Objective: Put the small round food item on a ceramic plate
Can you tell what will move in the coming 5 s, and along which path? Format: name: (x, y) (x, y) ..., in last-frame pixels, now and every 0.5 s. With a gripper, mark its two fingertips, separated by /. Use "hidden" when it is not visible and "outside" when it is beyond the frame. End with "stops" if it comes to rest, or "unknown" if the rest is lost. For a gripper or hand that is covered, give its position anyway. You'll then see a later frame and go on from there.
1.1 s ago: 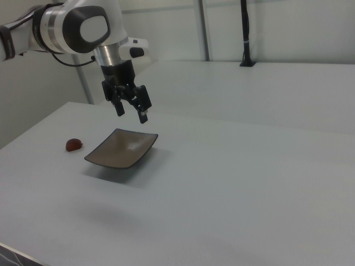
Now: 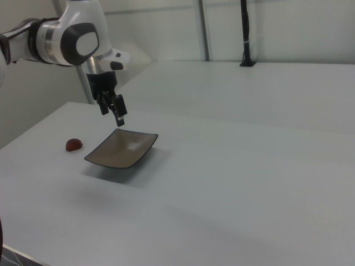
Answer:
small round reddish-brown food item: (74, 145) (74, 145) (74, 145) (74, 145) (74, 145) (75, 144) (78, 141) (77, 131) (93, 137) (111, 146) (128, 153)
gripper: (123, 125)/(109, 115) (90, 123)/(83, 108) (76, 132)/(71, 118) (73, 141)/(68, 126) (80, 152)/(76, 138) (80, 149)/(78, 143) (85, 144)/(83, 139) (85, 133)/(82, 130) (108, 129)/(104, 127) (140, 148)/(131, 146) (143, 147)/(129, 143)

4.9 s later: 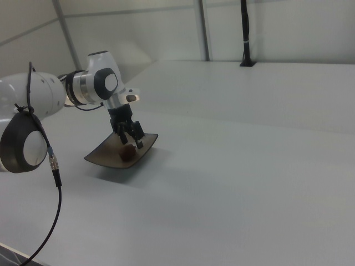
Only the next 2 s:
gripper: (143, 148)/(129, 144) (146, 142)/(130, 139) (146, 137)/(128, 134) (148, 139)/(127, 133) (150, 142)/(128, 136)

